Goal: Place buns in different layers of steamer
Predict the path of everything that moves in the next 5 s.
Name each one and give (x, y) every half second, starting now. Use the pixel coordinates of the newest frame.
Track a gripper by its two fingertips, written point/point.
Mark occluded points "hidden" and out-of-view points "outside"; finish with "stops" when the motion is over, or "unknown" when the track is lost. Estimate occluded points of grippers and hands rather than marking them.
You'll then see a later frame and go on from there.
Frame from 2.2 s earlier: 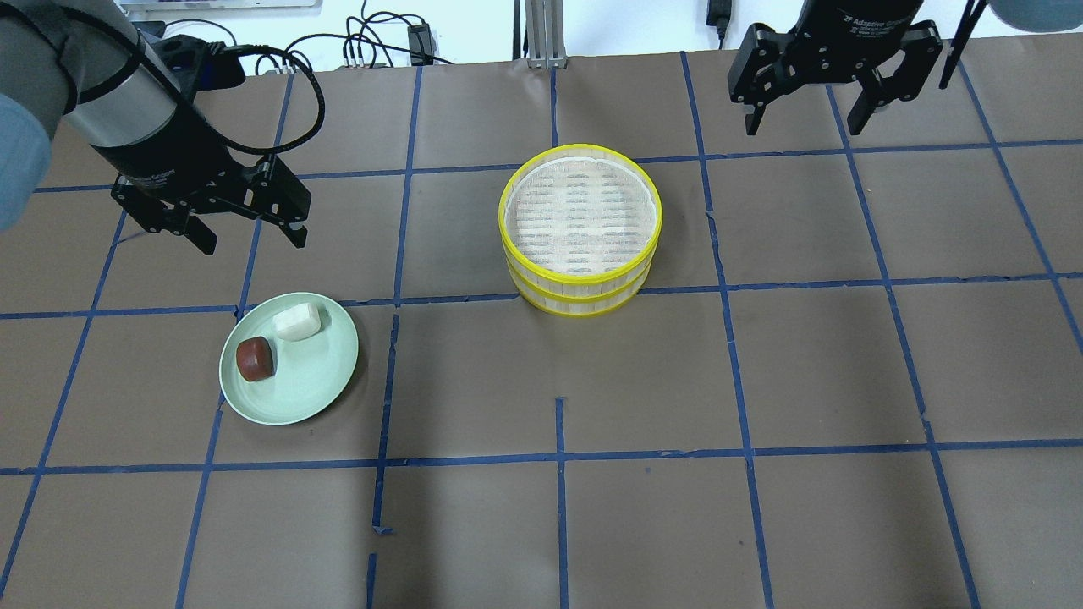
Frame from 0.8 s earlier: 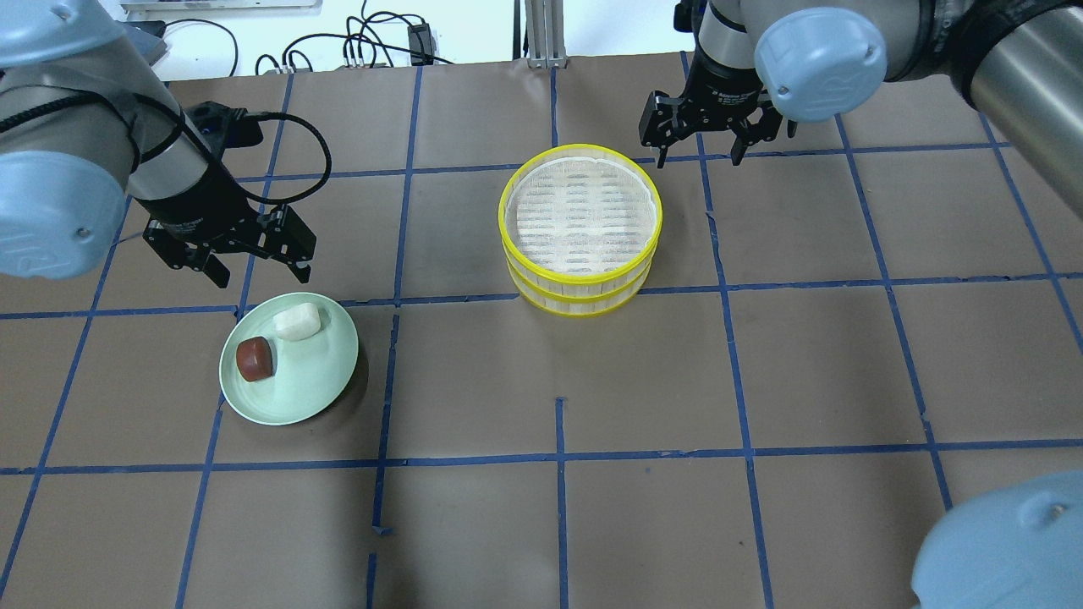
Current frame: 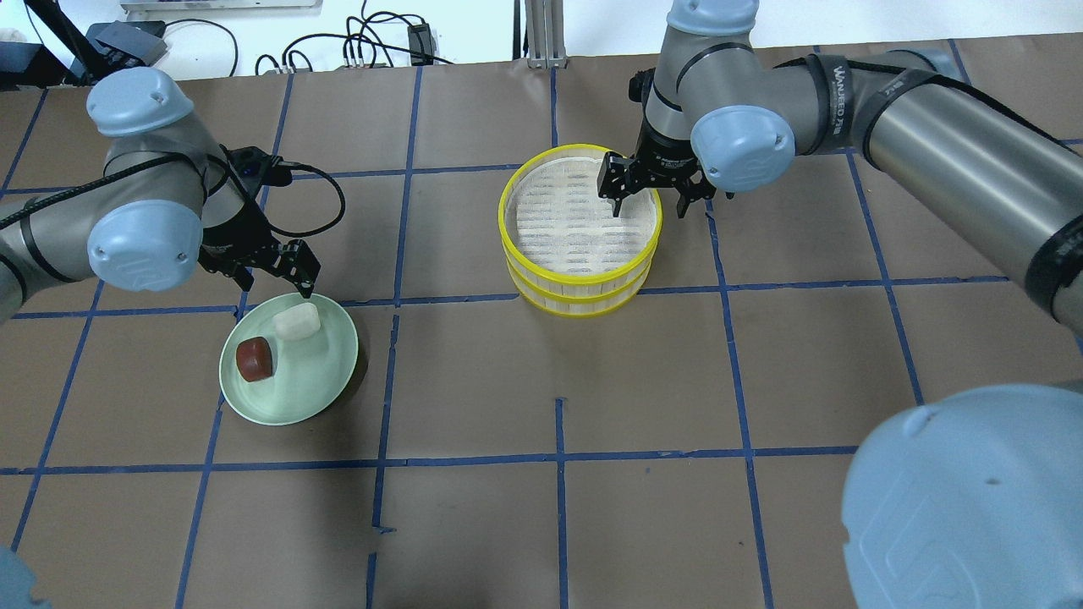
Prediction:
white bun: (298, 321) (298, 321) (295, 321) (293, 321) (303, 287) (362, 230) (436, 223) (512, 226) (565, 228) (572, 227) hidden
yellow-rimmed steamer tier: (580, 220) (580, 220) (585, 207) (591, 193) (717, 171) (786, 173) (798, 182) (798, 192) (796, 196) (742, 182) (653, 174)
robot's left gripper: (250, 285)/(307, 292) (268, 299)/(324, 306) (271, 315)/(326, 320) (272, 326)/(312, 327) (292, 299)/(306, 298) (359, 229)/(369, 227) (444, 191)/(452, 187) (524, 199)/(530, 196) (516, 222)/(556, 197) (471, 213)/(529, 197) (360, 223)/(420, 219)
robot's right gripper: (618, 209)/(677, 211) (629, 215)/(672, 216) (651, 212)/(658, 212) (669, 191)/(675, 191) (794, 161)/(800, 161) (871, 156)/(877, 155) (877, 172)/(883, 171) (876, 177)/(882, 175) (873, 179)/(879, 178) (833, 170)/(839, 169) (729, 174)/(735, 175)

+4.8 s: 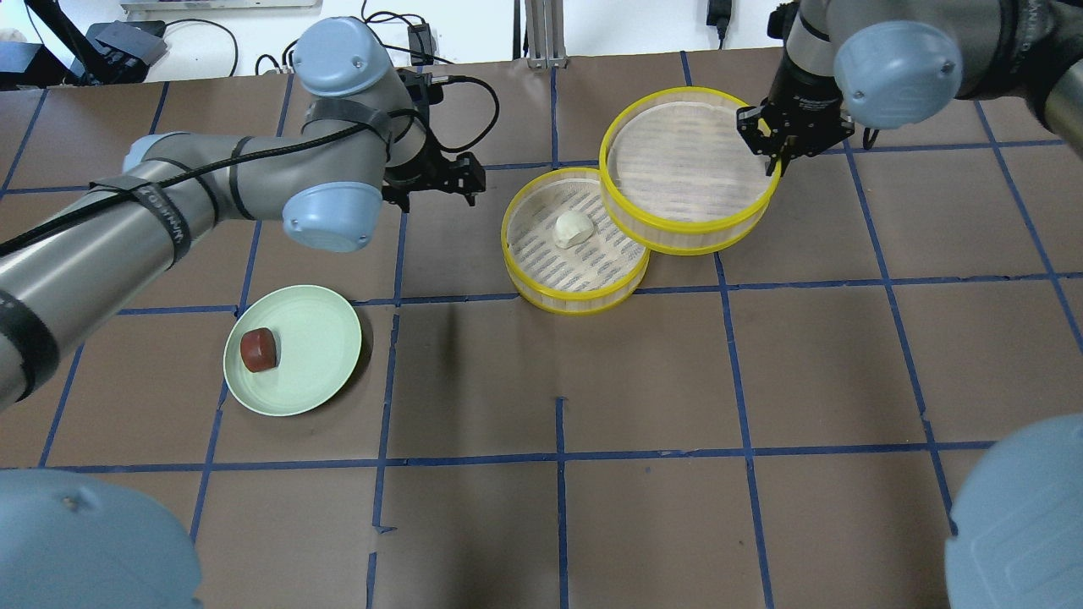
brown bun: (257, 350) (257, 350) (257, 350) (257, 350) (257, 350) (257, 349) (256, 333) (256, 318) (294, 262) (408, 211) (515, 181)
yellow-rimmed steamer tier: (690, 171) (617, 180) (585, 204) (579, 213) stops
robot's left gripper: (415, 207)/(475, 200) (317, 253)/(377, 249) (268, 322)/(329, 320) (215, 346)/(278, 346) (218, 351)/(279, 350) (224, 350)/(282, 349) (240, 353)/(273, 353) (249, 325)/(257, 325) (283, 262)/(292, 262) (406, 199)/(411, 197) (515, 178)/(519, 174)
robot's right gripper: (773, 170)/(779, 170) (685, 191)/(692, 192) (655, 212)/(661, 213) (653, 221)/(659, 222) (655, 229)/(661, 230) (640, 227)/(670, 232) (646, 168)/(705, 178) (737, 116)/(808, 119) (744, 136)/(826, 137) stops

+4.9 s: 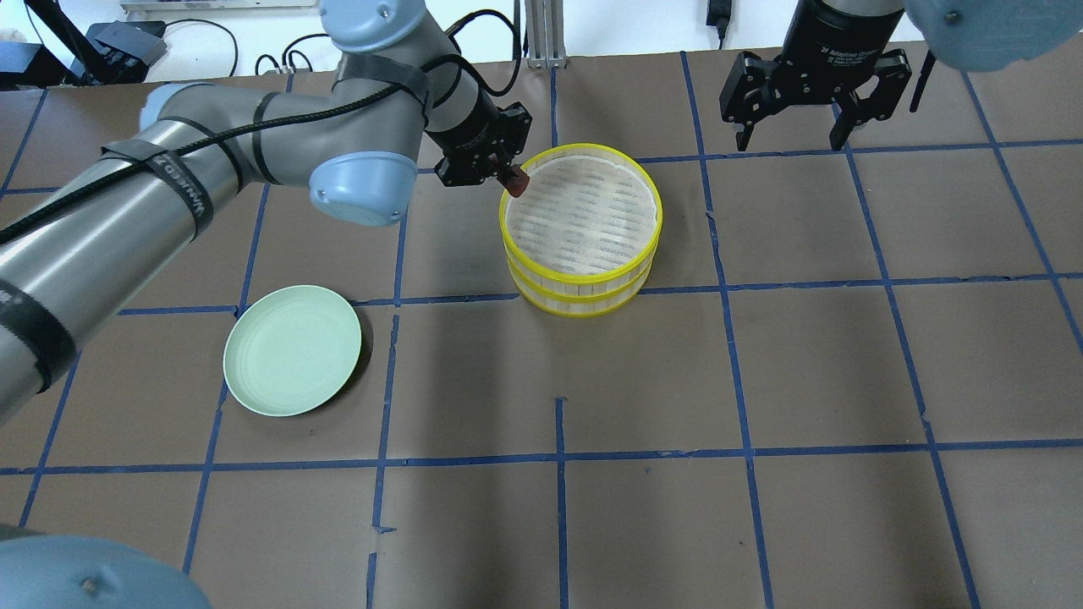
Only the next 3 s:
brown bun: (513, 179) (523, 187) (534, 195) (541, 201) stops
robot's left gripper: (502, 177)/(506, 174) (524, 188)/(545, 169) (504, 189)/(554, 155) (472, 178)/(532, 152) (338, 176)/(403, 163) (248, 213)/(323, 200) (237, 223)/(316, 211)
robot's right gripper: (743, 144)/(828, 145) (743, 146)/(828, 146) (743, 146)/(829, 146) (728, 145)/(810, 147) (725, 137)/(805, 139) (736, 125)/(821, 127) (738, 124)/(823, 126)

